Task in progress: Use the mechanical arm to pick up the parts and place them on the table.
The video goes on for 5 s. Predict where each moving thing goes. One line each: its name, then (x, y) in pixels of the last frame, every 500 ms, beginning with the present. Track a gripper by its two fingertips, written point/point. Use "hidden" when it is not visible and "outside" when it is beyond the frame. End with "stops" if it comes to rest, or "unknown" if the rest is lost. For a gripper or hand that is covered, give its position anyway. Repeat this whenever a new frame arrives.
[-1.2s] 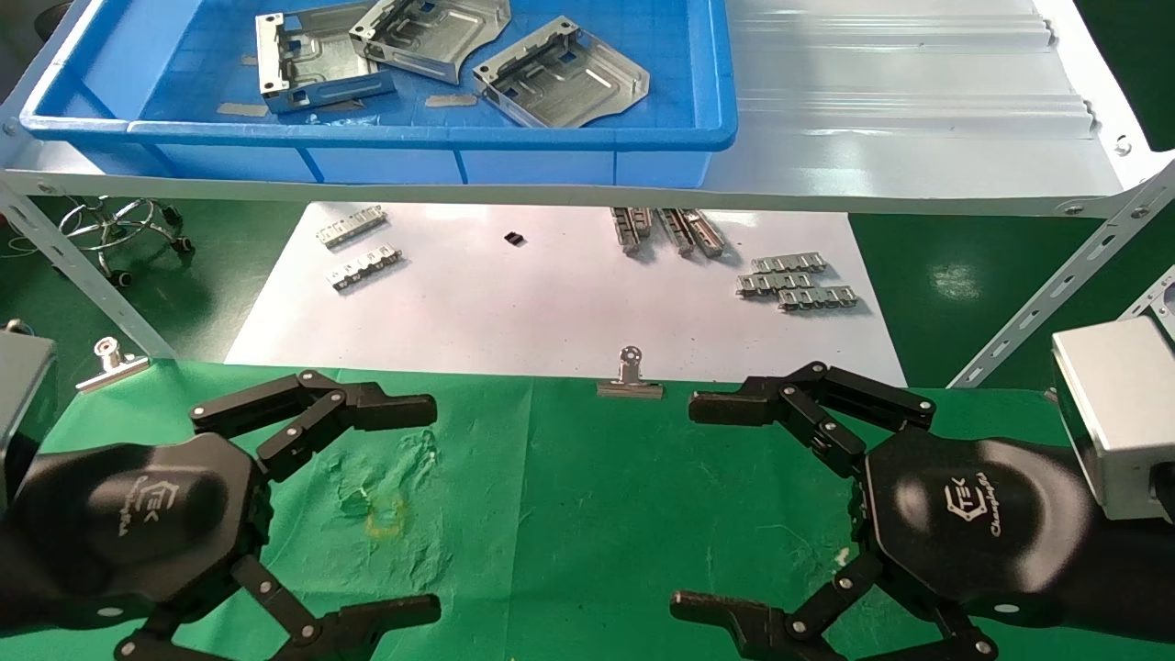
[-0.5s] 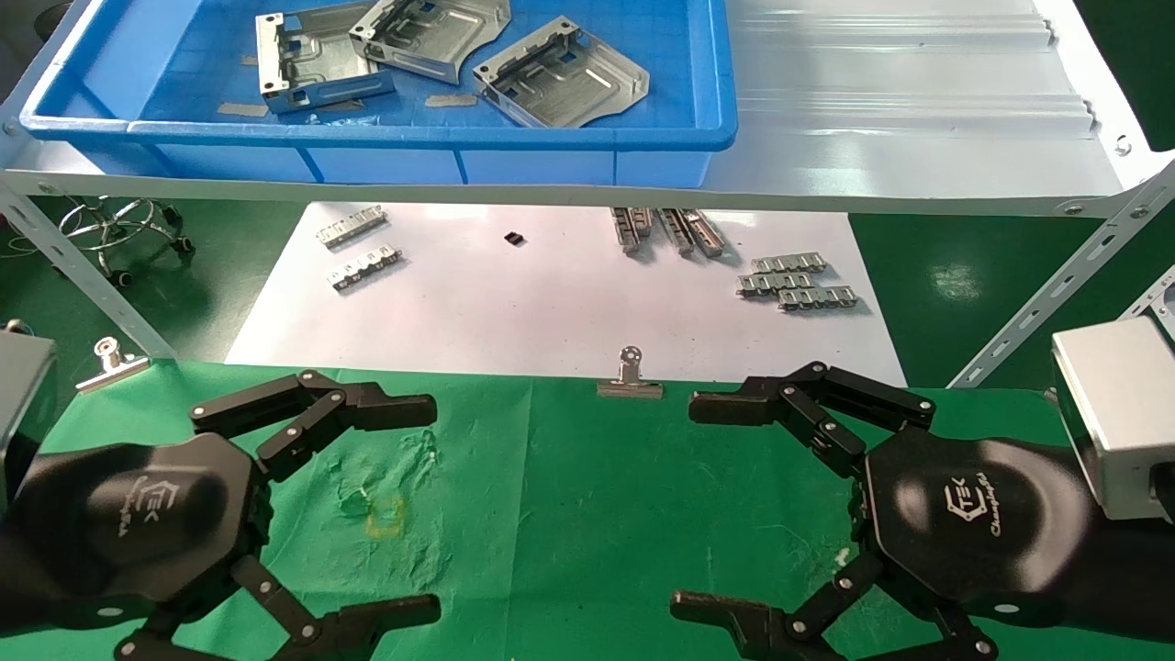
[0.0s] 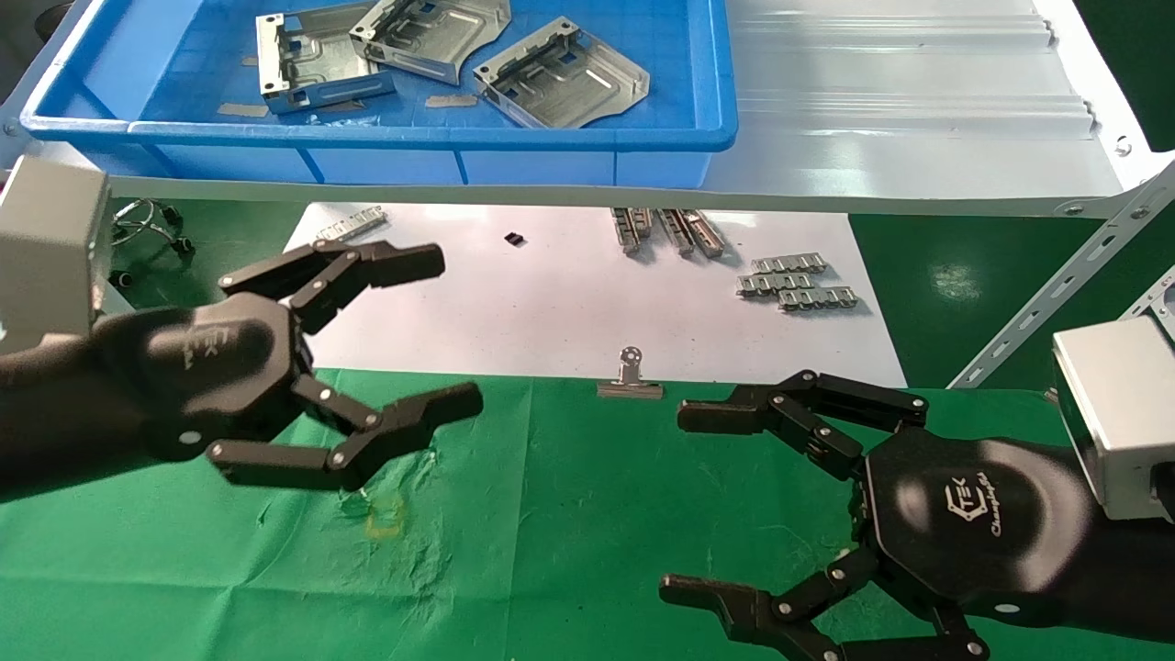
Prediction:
silver metal bracket: (562, 73) (562, 73) (562, 73) (560, 72) (556, 70) (546, 54) (523, 8) (444, 106) (355, 361) (334, 576) (375, 559)
robot's left gripper: (447, 401)/(422, 287) (514, 146)/(463, 72) (558, 86)/(505, 24) (544, 67)/(488, 13) (534, 68)/(488, 29) (524, 47)/(501, 30) outside (444, 64)/(438, 49) (364, 321)/(363, 304) (361, 530)/(365, 516) (397, 524)/(399, 511)
robot's right gripper: (618, 601)/(631, 431) (603, 563)/(612, 457) (596, 524)/(600, 489) (597, 511)/(597, 501) stops

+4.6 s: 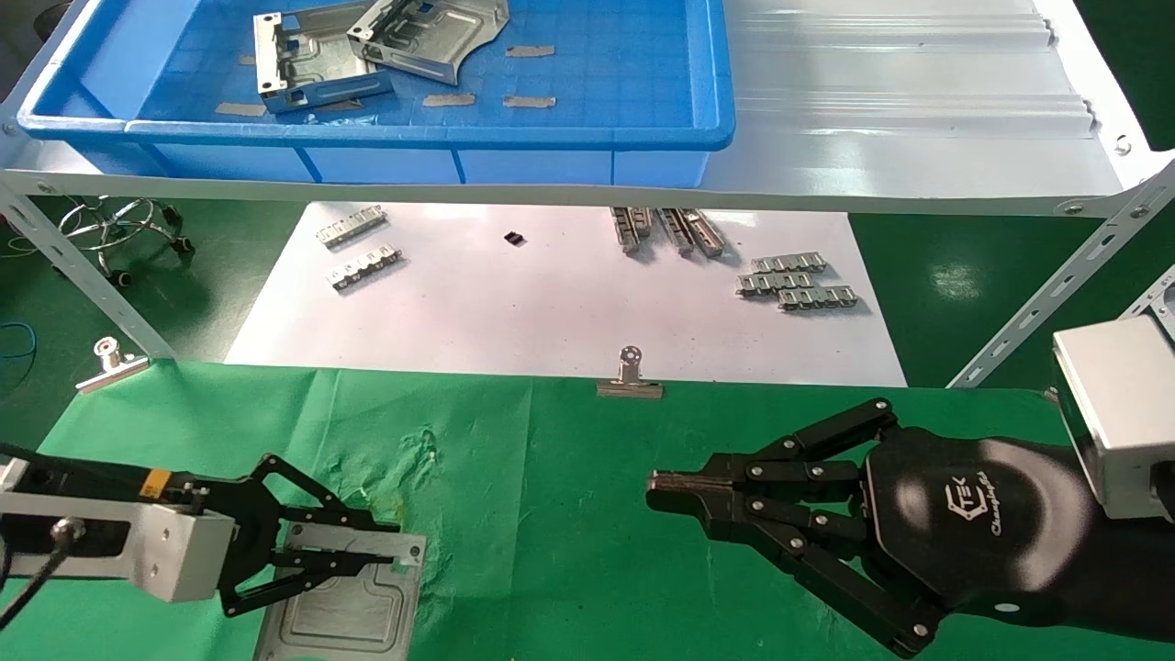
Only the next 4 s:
silver metal bracket: (341, 599) (384, 549) (384, 542) stops
robot's left gripper: (369, 541)/(372, 527) (399, 518)/(402, 506) (396, 509)/(399, 495) (399, 497)/(402, 464) (416, 514)/(412, 439) (421, 523)/(414, 420) (417, 537)/(411, 417) (404, 579)/(405, 434) (392, 635)/(401, 463)
robot's right gripper: (597, 511)/(597, 501) (597, 511)/(597, 501) (597, 511)/(597, 501) (596, 511)/(597, 501) (596, 514)/(598, 499) (597, 539)/(603, 476) (610, 584)/(621, 442) (623, 610)/(635, 426) (625, 613)/(637, 424)

